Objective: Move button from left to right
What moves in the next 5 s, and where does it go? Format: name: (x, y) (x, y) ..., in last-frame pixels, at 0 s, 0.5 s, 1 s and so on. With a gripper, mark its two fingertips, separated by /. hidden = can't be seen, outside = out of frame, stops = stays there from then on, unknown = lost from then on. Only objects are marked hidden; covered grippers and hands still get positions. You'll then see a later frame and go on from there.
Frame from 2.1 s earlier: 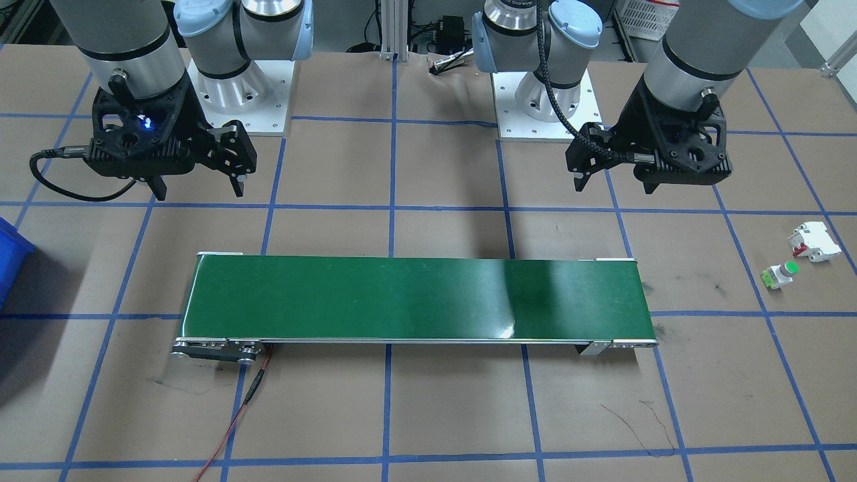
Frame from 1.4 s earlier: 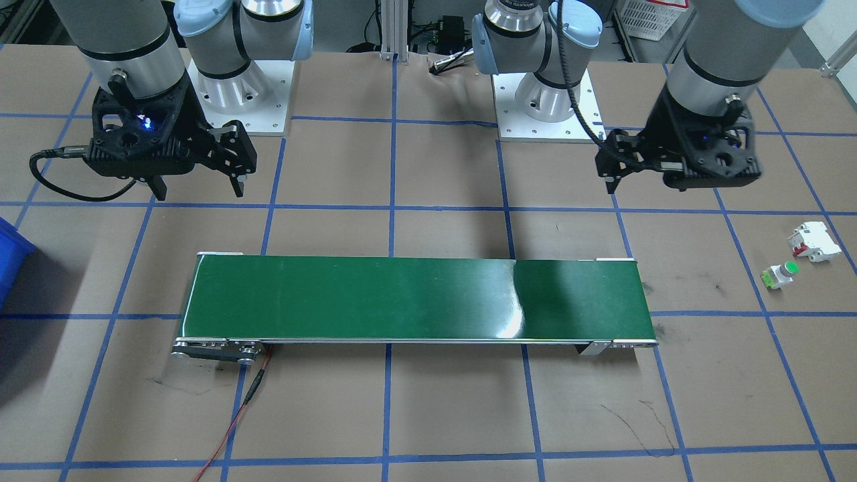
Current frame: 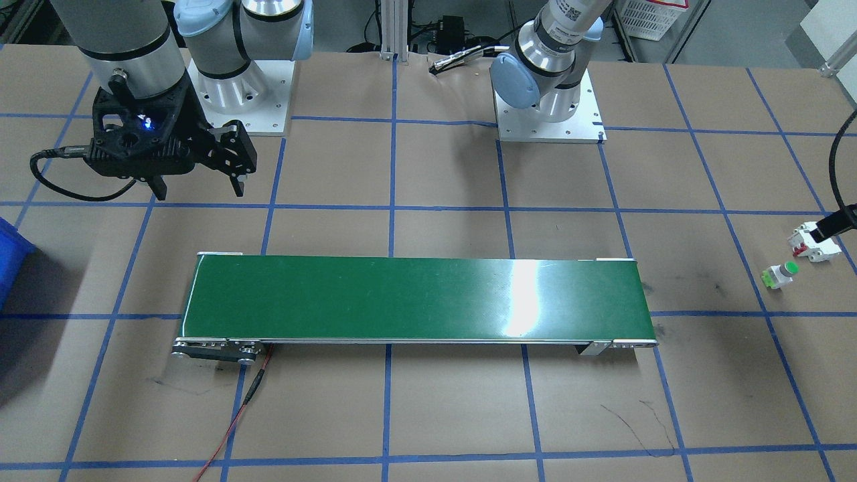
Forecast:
green-capped push button: (779, 274) (779, 274) (779, 274) (779, 274) (779, 274) (779, 274) (777, 273) (776, 272) (744, 277) (693, 286) (653, 292)
right gripper: (814, 238)/(856, 238) (796, 254)/(836, 252) (778, 269)/(817, 265) (764, 280)/(802, 274) (763, 280)/(797, 274) (762, 279)/(793, 274) (763, 276)/(791, 274) (764, 273)/(788, 273) (734, 276)/(756, 278) (683, 284)/(705, 287) (644, 289)/(665, 292)

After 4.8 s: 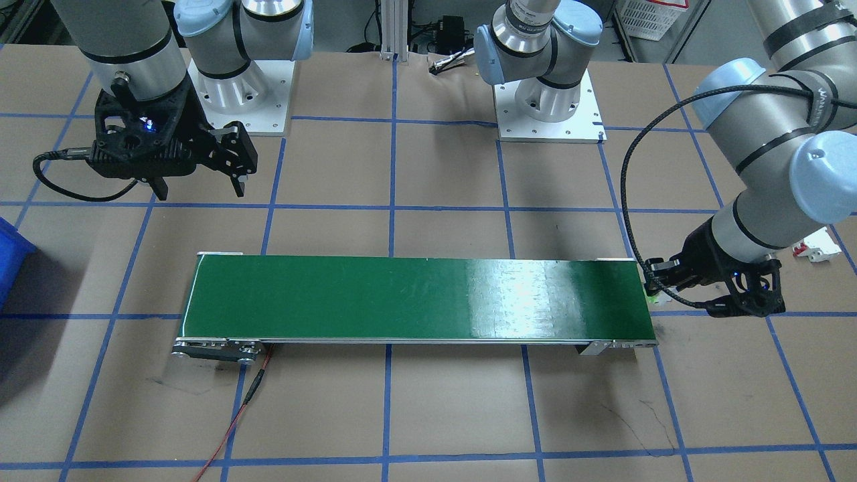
green-capped push button: (660, 292) (641, 292) (620, 292) (596, 292) (563, 292) (527, 292) (493, 292) (459, 291) (421, 291) (385, 290) (358, 289)
left gripper: (241, 195)/(162, 199) (241, 195)/(162, 199) (241, 195)/(162, 199) (241, 195)/(162, 199) (265, 222)/(191, 230) (296, 256)/(227, 269) (329, 281)/(265, 297) (364, 289)/(304, 303) (378, 290)/(320, 303) (387, 290)/(334, 302) (364, 288)/(324, 298)
right gripper: (651, 289)/(672, 292) (632, 289)/(653, 293) (616, 280)/(651, 287) (604, 262)/(663, 276) (608, 242)/(672, 249) (617, 222)/(681, 218) (618, 209)/(682, 197) (604, 207)/(670, 197) stops

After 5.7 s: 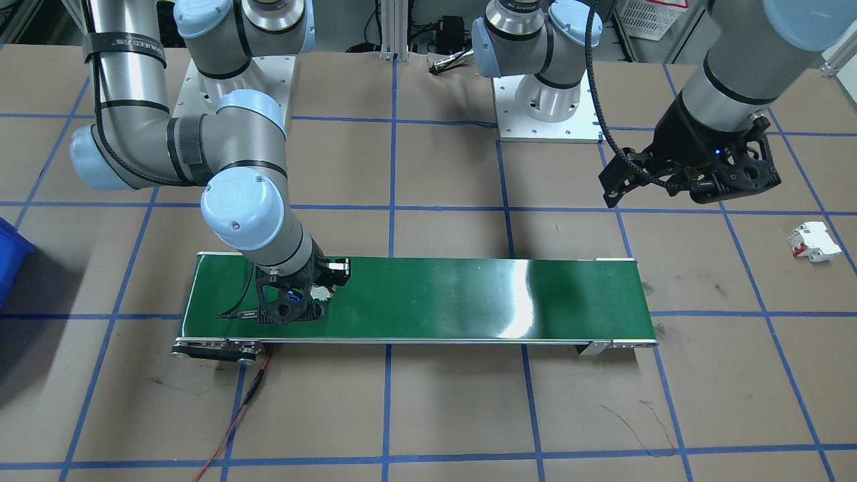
green-capped push button: (321, 288) (230, 289) (163, 289) hidden hidden hidden hidden hidden hidden hidden hidden
left gripper: (333, 285)/(311, 293) (243, 289)/(218, 291) (177, 292)/(151, 289) outside outside outside outside outside outside outside outside

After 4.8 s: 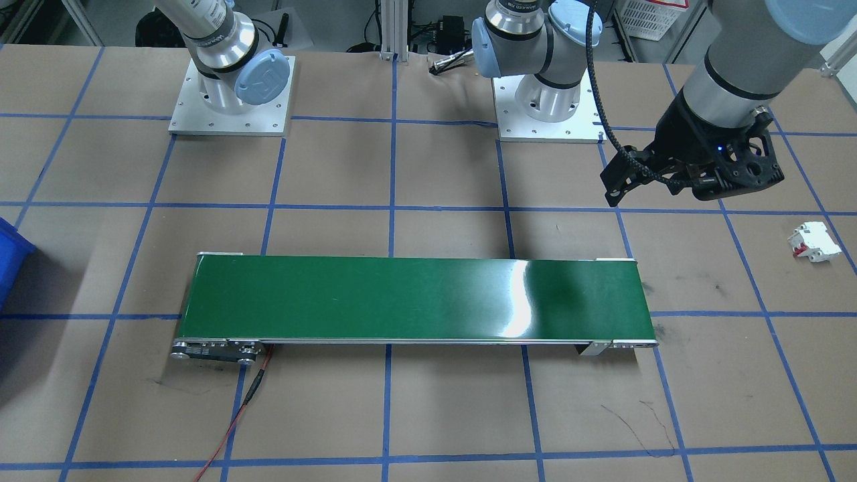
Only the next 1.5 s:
right gripper: (612, 205)/(674, 194) (596, 207)/(659, 197) (579, 209)/(645, 199) (568, 210)/(635, 201)

